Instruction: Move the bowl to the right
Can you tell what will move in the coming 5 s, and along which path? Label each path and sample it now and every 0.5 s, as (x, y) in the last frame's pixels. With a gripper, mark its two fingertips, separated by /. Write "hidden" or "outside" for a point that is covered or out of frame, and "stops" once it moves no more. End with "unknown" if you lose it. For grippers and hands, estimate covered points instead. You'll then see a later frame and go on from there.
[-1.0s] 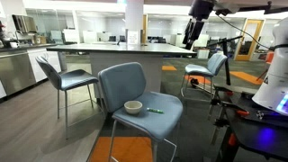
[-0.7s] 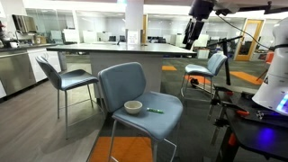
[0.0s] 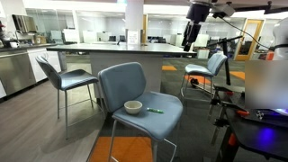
cream bowl: (133, 107) (133, 107) (133, 107) (133, 107) (133, 107) (133, 107) (133, 107) (131, 107) (134, 105) (146, 100) (155, 96)
gripper: (183, 46)/(186, 51) (169, 65)/(167, 70) (157, 82)/(149, 85) (150, 95)/(141, 98) (149, 101)/(139, 103) (146, 105)/(136, 106) (144, 110)/(137, 110) (139, 109)/(137, 109) (143, 107)/(141, 107) (154, 102)/(153, 102) (163, 99)/(162, 99)

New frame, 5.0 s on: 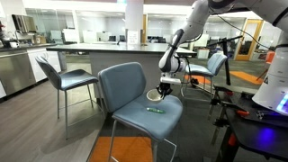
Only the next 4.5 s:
cream bowl: (155, 96) (158, 96) (161, 95) (162, 96) stops
gripper: (163, 99)/(162, 99) (166, 98)/(165, 98) (169, 98)/(168, 98) (169, 99)/(167, 99) (169, 101)/(168, 101) (171, 101)/(165, 100) (175, 98)/(165, 97) (171, 90)/(161, 90) (164, 86)/(155, 89) unknown

